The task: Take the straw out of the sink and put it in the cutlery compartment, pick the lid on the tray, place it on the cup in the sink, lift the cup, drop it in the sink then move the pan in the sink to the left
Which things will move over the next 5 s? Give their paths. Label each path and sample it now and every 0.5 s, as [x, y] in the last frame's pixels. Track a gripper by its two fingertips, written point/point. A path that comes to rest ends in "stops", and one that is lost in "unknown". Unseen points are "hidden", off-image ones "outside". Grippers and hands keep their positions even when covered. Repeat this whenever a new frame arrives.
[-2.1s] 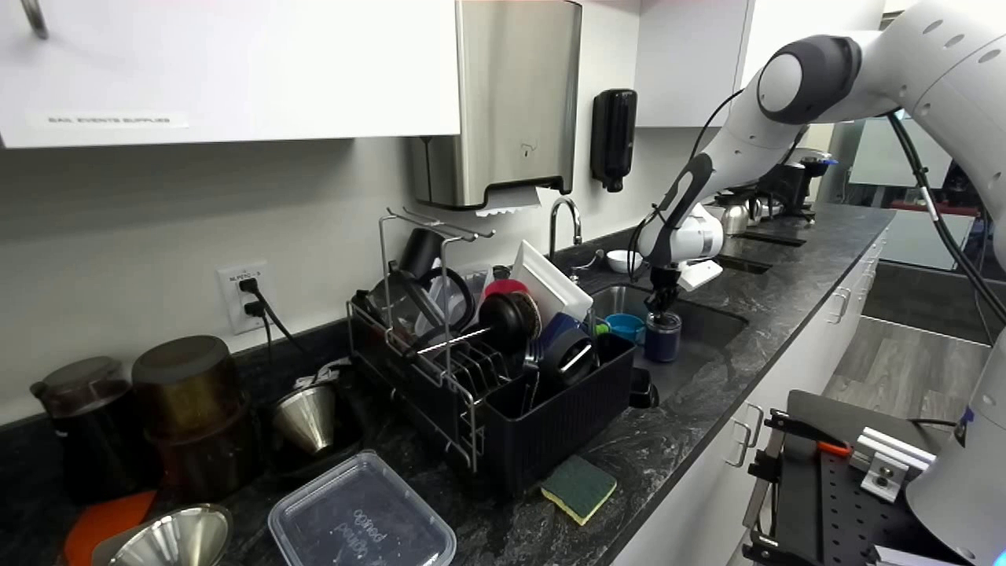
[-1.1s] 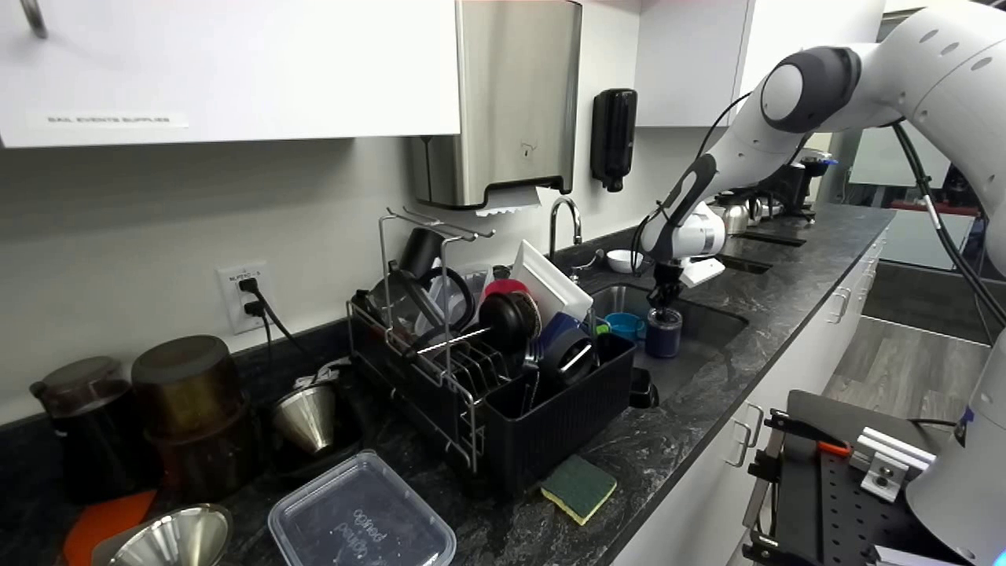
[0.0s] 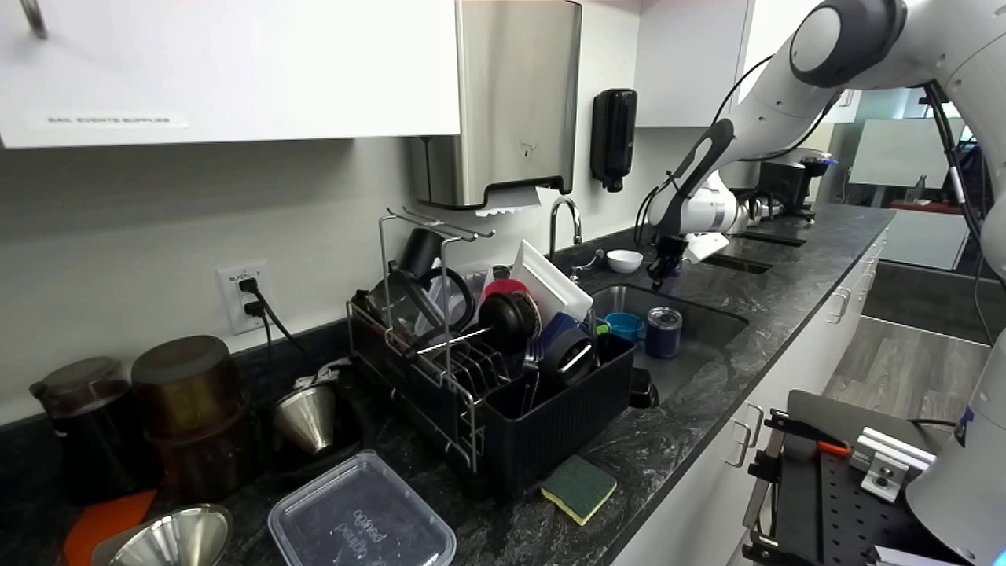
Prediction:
gripper: [655, 287]/[655, 288] [645, 285]/[643, 288] [650, 280]/[641, 290] [644, 274]/[632, 288] [642, 271]/[632, 287] [636, 278]/[630, 294] [632, 286]/[629, 303] [635, 293]/[633, 310] [634, 300]/[633, 316] [636, 307]/[636, 323] [640, 310]/[639, 326]

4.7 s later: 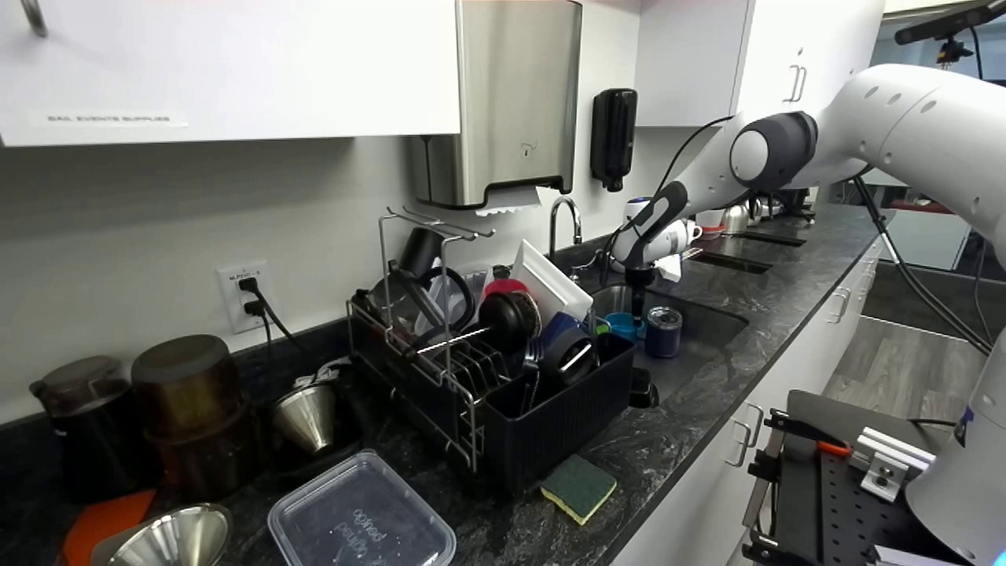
dark blue mug with lid: [662, 333] [663, 332] [664, 331] [665, 330] [676, 322] [655, 318] [652, 319] [651, 321] [648, 321] [646, 321] [641, 331]
gripper: [638, 308]/[637, 324] [639, 312]/[639, 327] [640, 320]/[640, 326] [640, 322]/[640, 325] [653, 312]/[653, 315] [662, 300]/[662, 303] [661, 297]/[661, 300] [657, 302]/[657, 305] [652, 303]/[654, 307] [653, 302]/[656, 306] [646, 311]/[650, 314]

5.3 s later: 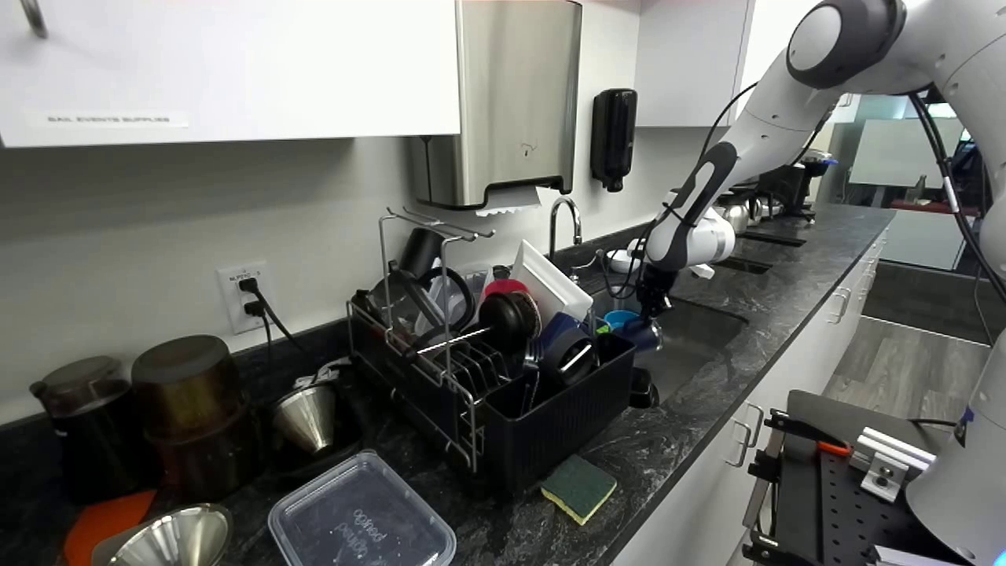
dark blue mug with lid: [638, 338] [636, 340] [633, 343] [634, 348] [648, 354] [666, 365] stops
gripper: [642, 319]/[646, 323] [639, 322]/[642, 326] [639, 322]/[642, 326] [635, 311]/[648, 326] [633, 302]/[650, 322] [635, 302]/[653, 323] [636, 302]/[653, 322] [621, 296]/[637, 317] [612, 303]/[627, 324] stops

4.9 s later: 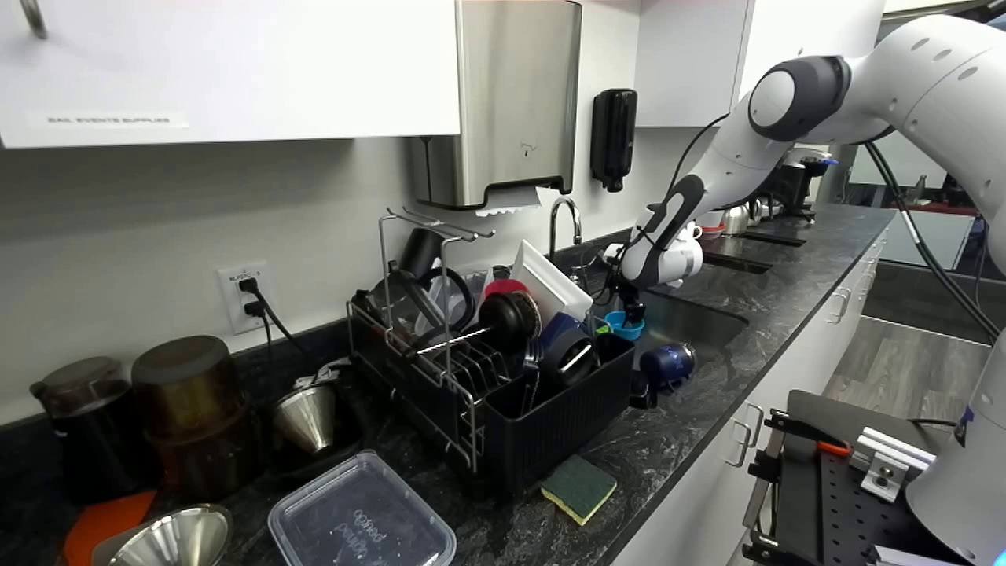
gripper: [609, 304]/[624, 326] [596, 309]/[612, 331] [594, 315]/[611, 337] [595, 317]/[613, 340] [593, 318]/[611, 340] [591, 317]/[610, 339] [591, 321]/[610, 342] [593, 326]/[603, 338] [596, 328]/[602, 335] [600, 325]/[606, 332] [609, 318]/[615, 326]

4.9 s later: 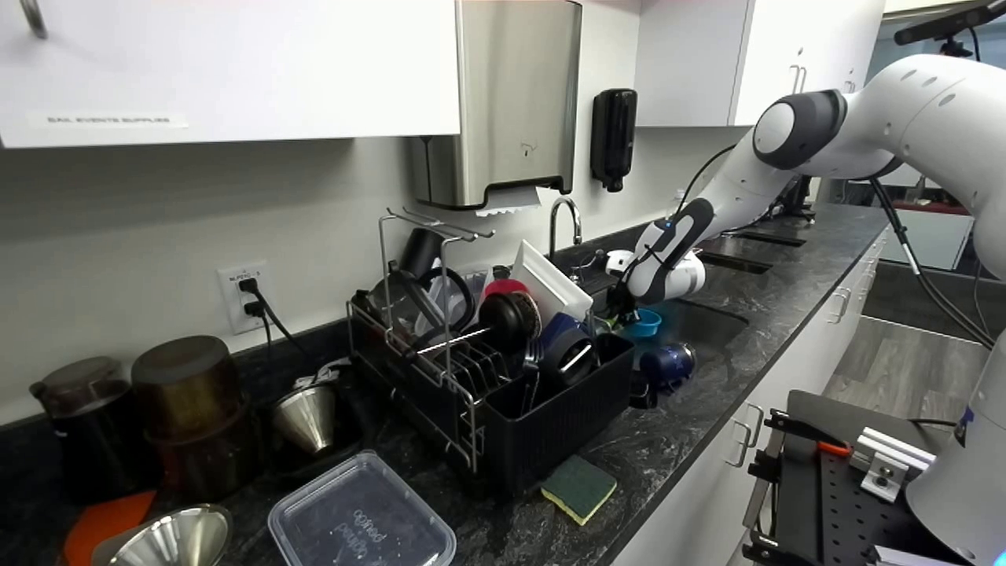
small blue pan with green handle: [637, 322] [638, 318] [647, 324] [658, 328] [666, 323] [666, 306] [663, 300] [658, 299] stops
gripper: [608, 320]/[614, 327] [610, 312]/[615, 319] [616, 313]/[622, 321] [633, 324]/[639, 332] [638, 308]/[643, 316] [641, 284]/[645, 293] [641, 281]/[646, 290] [632, 280]/[637, 288] [629, 278]/[635, 287] stops

